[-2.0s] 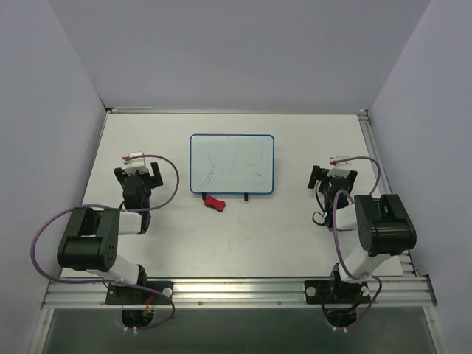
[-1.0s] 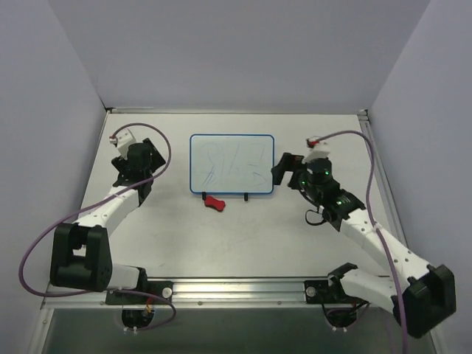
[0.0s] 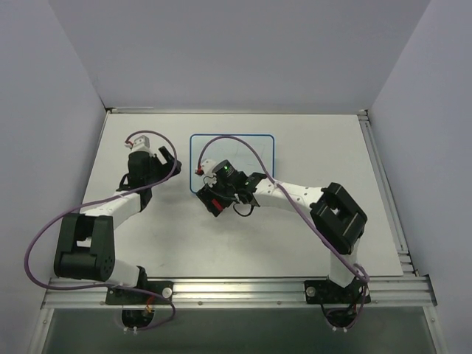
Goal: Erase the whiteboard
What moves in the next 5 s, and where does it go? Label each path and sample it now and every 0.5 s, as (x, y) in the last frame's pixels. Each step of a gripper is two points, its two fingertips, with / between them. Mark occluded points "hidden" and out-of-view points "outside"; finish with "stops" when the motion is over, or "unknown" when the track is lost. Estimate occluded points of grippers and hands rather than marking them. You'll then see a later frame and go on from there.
left gripper: (162, 148)/(180, 167) (162, 148)/(180, 168) (162, 150)/(180, 169) (162, 150)/(181, 168) (162, 153)/(183, 170) (163, 156)/(186, 171) (165, 156)/(191, 170) (185, 168)/(194, 173) (192, 171)/(194, 173) stops
right gripper: (216, 215)/(200, 193) (216, 217)/(198, 196) (214, 214)/(195, 193) (215, 214)/(197, 195) (216, 213)/(201, 196) (217, 220)/(204, 201) (237, 177)/(247, 171) (245, 159)/(264, 156) (238, 158)/(258, 156) (215, 159)/(236, 154) (222, 161)/(242, 159)

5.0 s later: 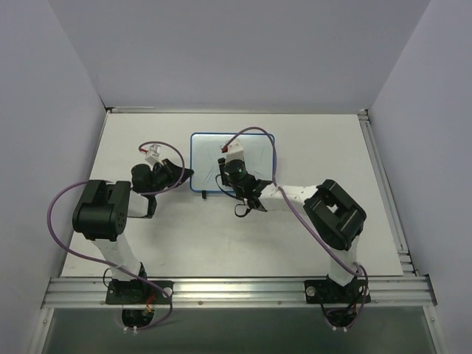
right gripper: (221, 161)/(241, 159) (240, 160)/(259, 160) (213, 163)/(233, 159) (219, 164)/(239, 160) (247, 163)/(267, 163) (228, 169)/(247, 166) (235, 172)/(254, 171) (252, 173)/(271, 173) (232, 170)/(252, 168) (232, 172)/(251, 170) (260, 168)/(279, 170)

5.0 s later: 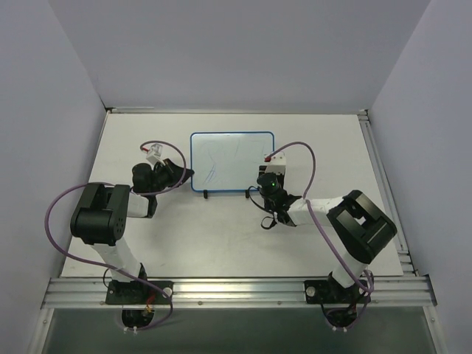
right gripper: (262, 168)/(281, 170) (229, 168)/(249, 166) (240, 164)/(259, 162) (260, 160)/(279, 162) (258, 147)/(278, 148) (247, 142)/(267, 142) (219, 150)/(239, 147) (235, 150)/(254, 150) (260, 155)/(279, 157) (227, 156)/(246, 156) (249, 154)/(268, 157)

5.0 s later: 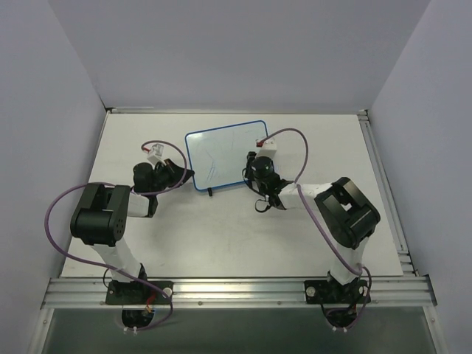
blue-framed whiteboard: (229, 156) (229, 155) (229, 154) (229, 154) (229, 154) (228, 153) (228, 151) (228, 151) stops
right gripper: (251, 153)/(270, 157) (264, 160)/(282, 164) (261, 147)/(280, 151) (258, 137)/(277, 140) (263, 148)/(281, 150) (255, 127)/(274, 129) (256, 119)/(274, 122) (257, 125)/(275, 127) (246, 111)/(264, 112) (232, 115)/(251, 113) (230, 118)/(247, 114)

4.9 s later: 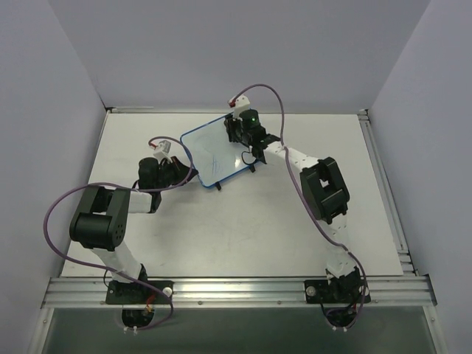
right gripper: (227, 119)/(245, 115) (245, 111)/(263, 109) (229, 117)/(247, 114) (210, 125)/(228, 120) (234, 112)/(252, 110) (221, 118)/(240, 115) (209, 124)/(227, 120) (233, 112)/(251, 109) (222, 115)/(241, 110) (206, 120)/(224, 114) (229, 110)/(246, 105)

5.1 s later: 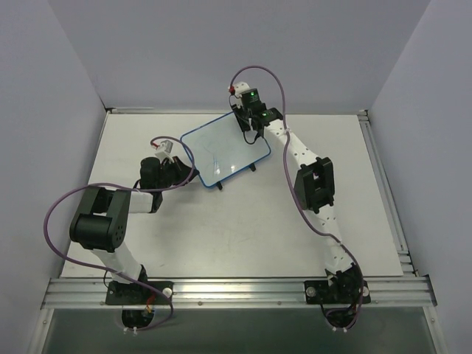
right gripper: (234, 108)/(251, 103) (235, 107)/(252, 103) (216, 116)/(233, 110) (195, 132)/(212, 125) (208, 141)/(225, 134) (216, 133)/(234, 127) (220, 118)/(238, 113) (206, 127)/(223, 122) (206, 131)/(225, 127) (222, 134)/(241, 131) (202, 158)/(222, 154)

